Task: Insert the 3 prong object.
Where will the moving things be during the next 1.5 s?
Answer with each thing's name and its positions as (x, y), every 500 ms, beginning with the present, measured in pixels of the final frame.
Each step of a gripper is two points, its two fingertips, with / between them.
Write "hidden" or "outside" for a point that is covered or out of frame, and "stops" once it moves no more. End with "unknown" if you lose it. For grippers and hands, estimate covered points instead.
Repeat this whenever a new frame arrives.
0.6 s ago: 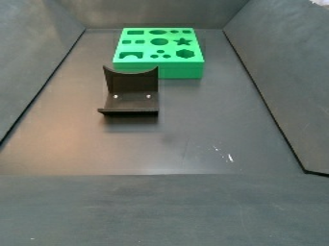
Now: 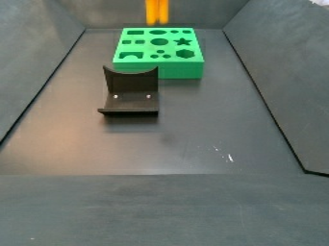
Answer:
orange three-prong peg: (157, 9) (156, 20) (157, 26) (158, 33)
robot gripper: outside (141, 17)/(171, 19) (143, 24)/(173, 26) (144, 32)/(174, 34)

